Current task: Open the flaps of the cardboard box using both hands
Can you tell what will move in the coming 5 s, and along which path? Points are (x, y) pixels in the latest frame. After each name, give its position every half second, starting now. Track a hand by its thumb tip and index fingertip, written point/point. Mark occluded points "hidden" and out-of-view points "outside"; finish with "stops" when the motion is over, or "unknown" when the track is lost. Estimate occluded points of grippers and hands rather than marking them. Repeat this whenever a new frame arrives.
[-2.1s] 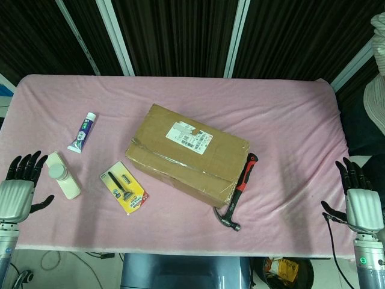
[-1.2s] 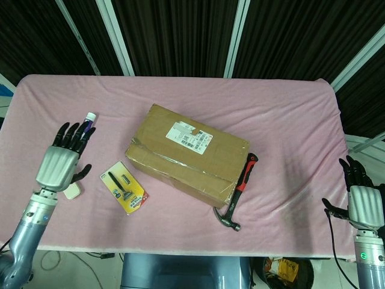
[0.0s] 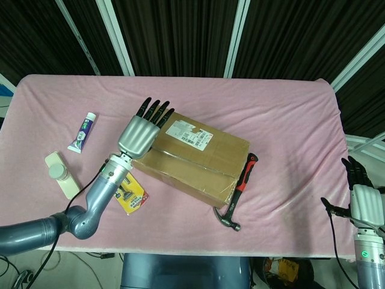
cardboard box: (188, 155) (189, 152) (194, 141) (188, 156) (188, 156) (188, 156) (188, 156) (188, 156) (187, 156) (184, 156) (182, 156)
left robot hand: (153, 144)/(174, 110) (168, 105)/(186, 67) (188, 83)/(202, 48) (163, 100)/(178, 60) (97, 146)/(97, 106) (62, 173)/(53, 134) (61, 173)/(52, 135) (61, 169)/(50, 132) stops
right robot hand: (321, 198)/(342, 158) (319, 198)/(341, 159) (321, 197)/(344, 158) (323, 193)/(348, 154) (296, 171)/(313, 129) (253, 155)/(260, 112) (226, 153)/(230, 114) (223, 154)/(228, 117) (217, 158)/(222, 122) (205, 161)/(211, 122) (194, 170)/(198, 130)

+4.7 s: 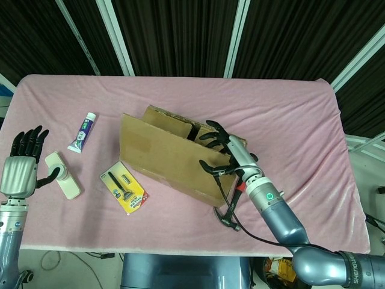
cardboard box: (182, 156) (182, 157) (181, 164) (181, 169) (181, 169) (181, 169) (180, 169) (174, 168) (172, 166) (170, 165) (165, 163)
left robot hand: (59, 168)/(48, 130) (60, 168)/(49, 131) (61, 167)/(52, 130) (77, 159)/(80, 128) (125, 151)/(144, 134) (174, 165)/(194, 157) (179, 172)/(195, 165) (172, 164)/(190, 156) (157, 150)/(175, 141) (124, 140)/(142, 128) (82, 138)/(101, 122)
right robot hand: (200, 161)/(206, 121) (191, 176)/(193, 135) (198, 190)/(196, 148) (227, 191)/(229, 150) (271, 179)/(283, 142) (287, 175)/(301, 139) (305, 170)/(320, 133) (310, 168)/(325, 131) (308, 168)/(323, 131) (306, 168)/(321, 131) (304, 170)/(319, 132)

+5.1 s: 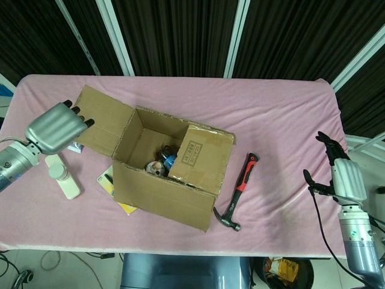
cardboard box: (164, 163) (171, 167) (171, 167) (171, 167) (171, 167) (171, 167) (172, 167) stops
left robot hand: (73, 138)/(93, 121) (39, 148)/(52, 112) (47, 175)/(38, 137) (50, 180)/(42, 143) (53, 181)/(45, 144) stops
right robot hand: (304, 170)/(318, 132) (298, 173)/(309, 134) (270, 161)/(258, 122) (196, 150)/(179, 133) (159, 159)/(147, 144) (164, 166)/(157, 154) (166, 167)/(160, 155) (169, 168)/(160, 156) (183, 166)/(174, 152) (196, 163)/(186, 141) (210, 159)/(202, 139)

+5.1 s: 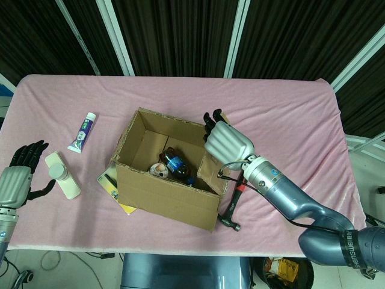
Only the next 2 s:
cardboard box: (174, 167) (174, 167) (178, 167) (186, 169) (182, 169)
right robot hand: (212, 158)/(205, 138) (230, 164)/(220, 144) (248, 173)/(238, 154) (285, 183)/(271, 158) (313, 191)/(293, 150)

